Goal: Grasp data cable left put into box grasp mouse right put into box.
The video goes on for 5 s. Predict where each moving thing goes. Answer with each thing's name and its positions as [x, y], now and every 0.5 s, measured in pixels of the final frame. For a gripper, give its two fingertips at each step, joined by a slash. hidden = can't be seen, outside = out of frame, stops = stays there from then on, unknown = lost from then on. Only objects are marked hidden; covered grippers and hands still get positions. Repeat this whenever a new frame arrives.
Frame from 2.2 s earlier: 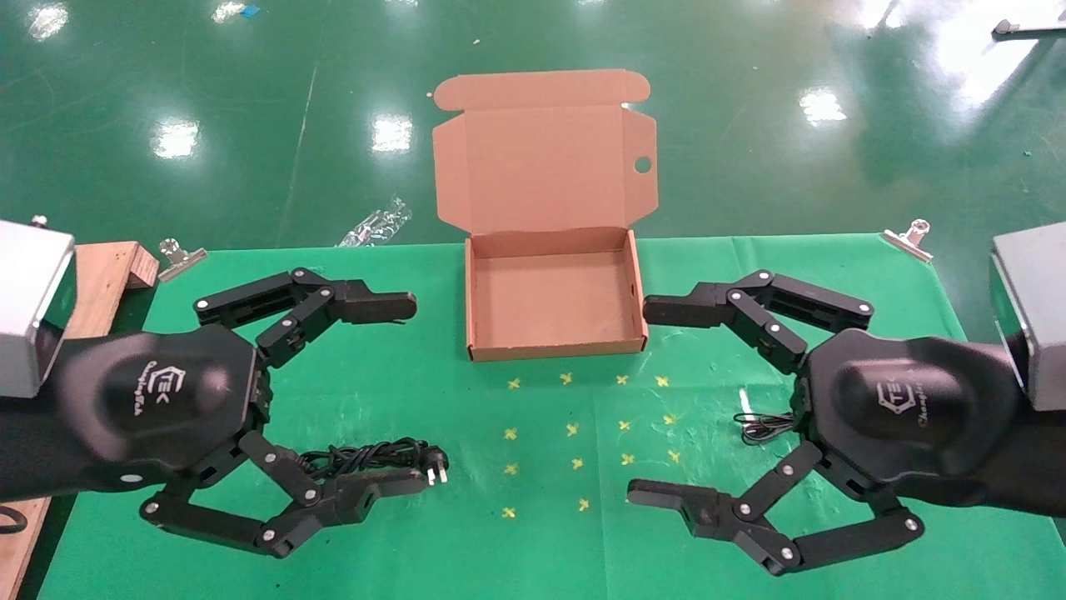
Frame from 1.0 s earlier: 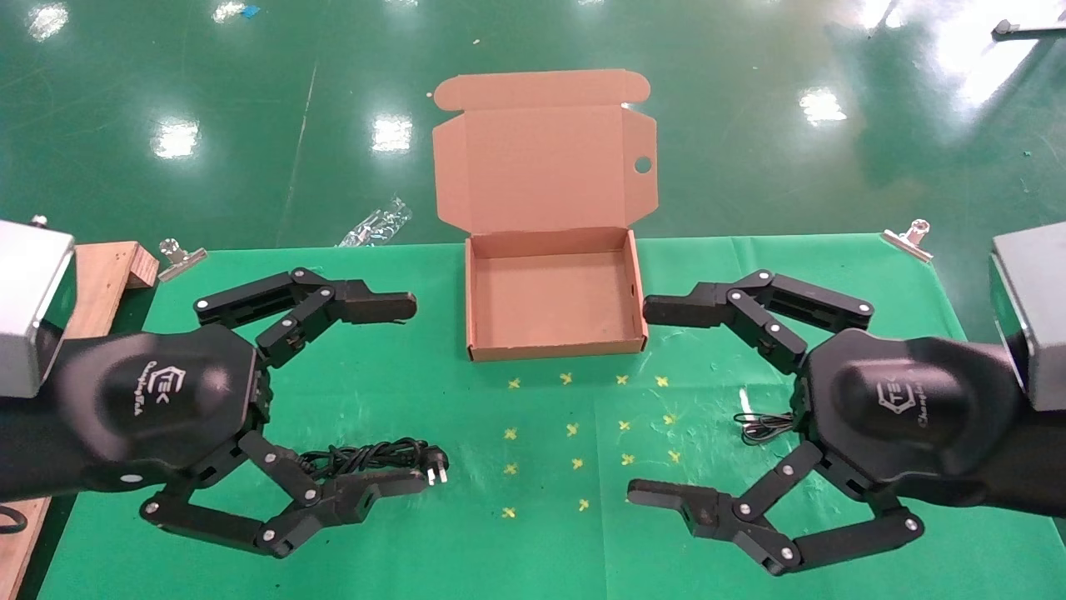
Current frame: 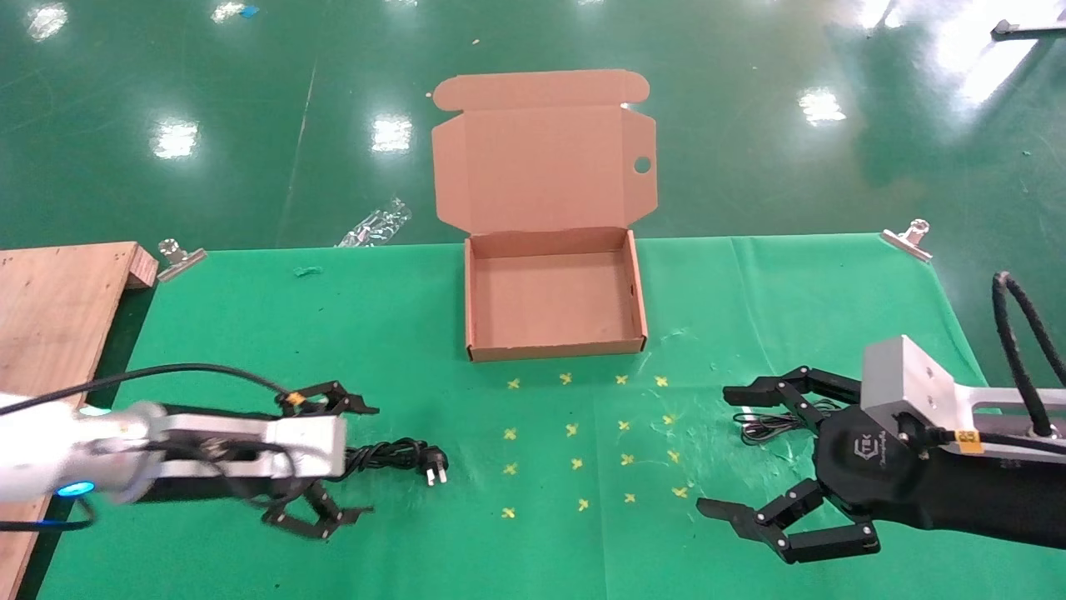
robot's left gripper: [360, 507]/[368, 432] [362, 497]/[367, 429] [364, 498]/[368, 431] [364, 498]/[368, 431] [364, 498]/[368, 432] [366, 494]/[369, 435] [370, 483]/[372, 447] [372, 472]/[373, 457] stops
robot's right gripper: [724, 489]/[742, 403] [729, 499]/[747, 413] [794, 511]/[812, 439] [810, 456]/[828, 396] [802, 446]/[819, 389] [801, 444]/[817, 391] [799, 434]/[810, 401] [802, 423]/[806, 411] [824, 380]/[828, 373] [819, 413]/[830, 391] [813, 432]/[829, 387]

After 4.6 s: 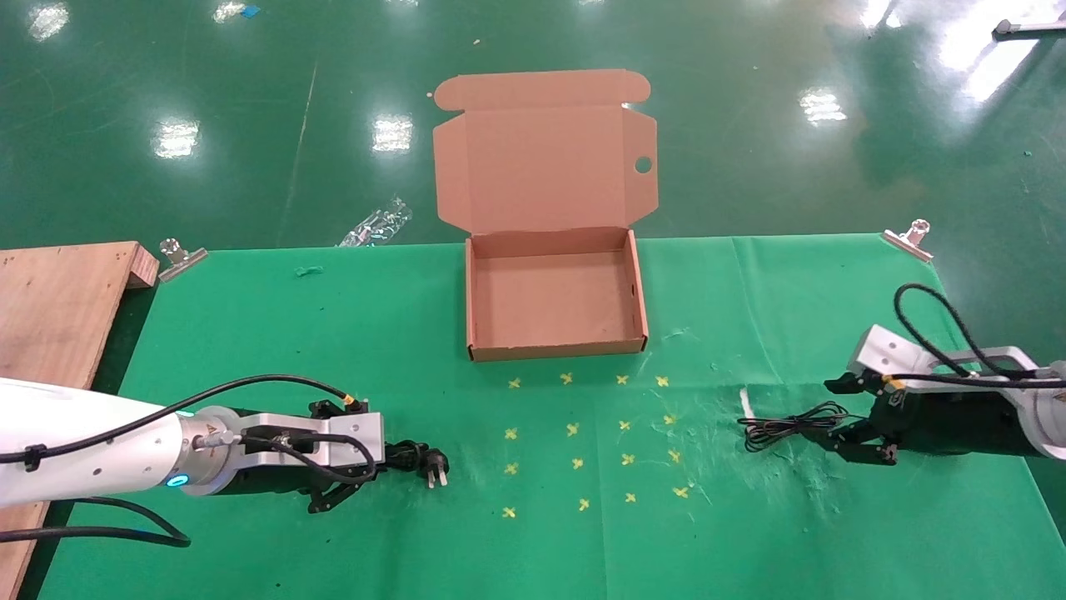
black wired mouse: [866, 428] [866, 428] [866, 428] [857, 429] [851, 431] [851, 432] [851, 432] [851, 432] [851, 432] [848, 424] [844, 415]
robot's right gripper: [819, 422]/[832, 395] [811, 432]/[828, 385] [814, 442]/[835, 393] [813, 438]/[830, 400] [803, 437]/[815, 408] [804, 439]/[822, 398] [803, 430]/[826, 379] [808, 439]/[832, 387] [808, 437]/[829, 393] [810, 417]/[823, 391] [824, 386]/[828, 378]

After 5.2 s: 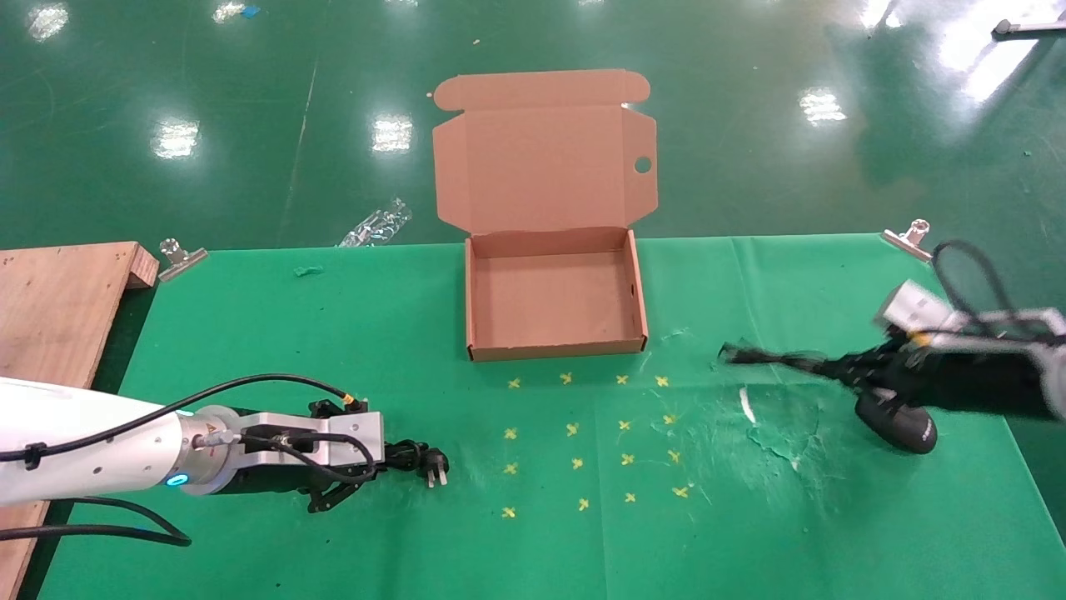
black bundled power cable: [365, 462] [408, 354] [573, 295] [555, 288] [541, 282] stops
black wired mouse: [851, 397] [825, 257] [812, 180] [757, 198] [691, 224] [583, 287] [548, 312] stops
robot's left gripper: [372, 461]/[372, 448] [443, 350]/[442, 336] [551, 289]/[551, 277] [546, 269]/[545, 254] [429, 190]/[416, 158] [410, 187]/[388, 137] [408, 190]/[382, 133] [409, 191]/[384, 133] [409, 191]/[384, 133] [409, 197]/[383, 140] [416, 277]/[384, 228]
robot's right gripper: [841, 355]/[843, 351] [882, 221]/[884, 219] [894, 141]/[897, 138] [842, 148]/[845, 144] [710, 187]/[711, 183] [582, 259]/[583, 256] [603, 285]/[605, 281] [592, 282]/[598, 268] [586, 281]/[607, 245] [601, 288]/[632, 230] [631, 337]/[657, 250]

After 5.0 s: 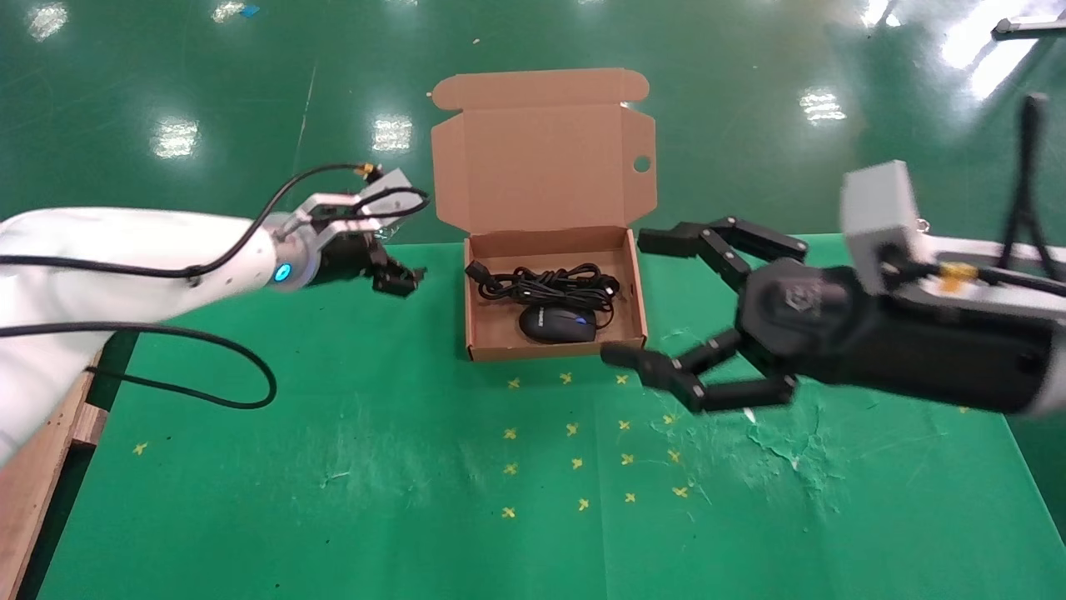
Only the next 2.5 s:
robot's left gripper: [416, 277]/[384, 228] [446, 345]/[413, 298] [466, 378]/[438, 317] [433, 434]/[421, 323] [388, 493]/[391, 339] [401, 478]/[399, 335]
robot's right gripper: [631, 337]/[657, 250] [664, 449]/[674, 316] [667, 460]/[675, 322] stops

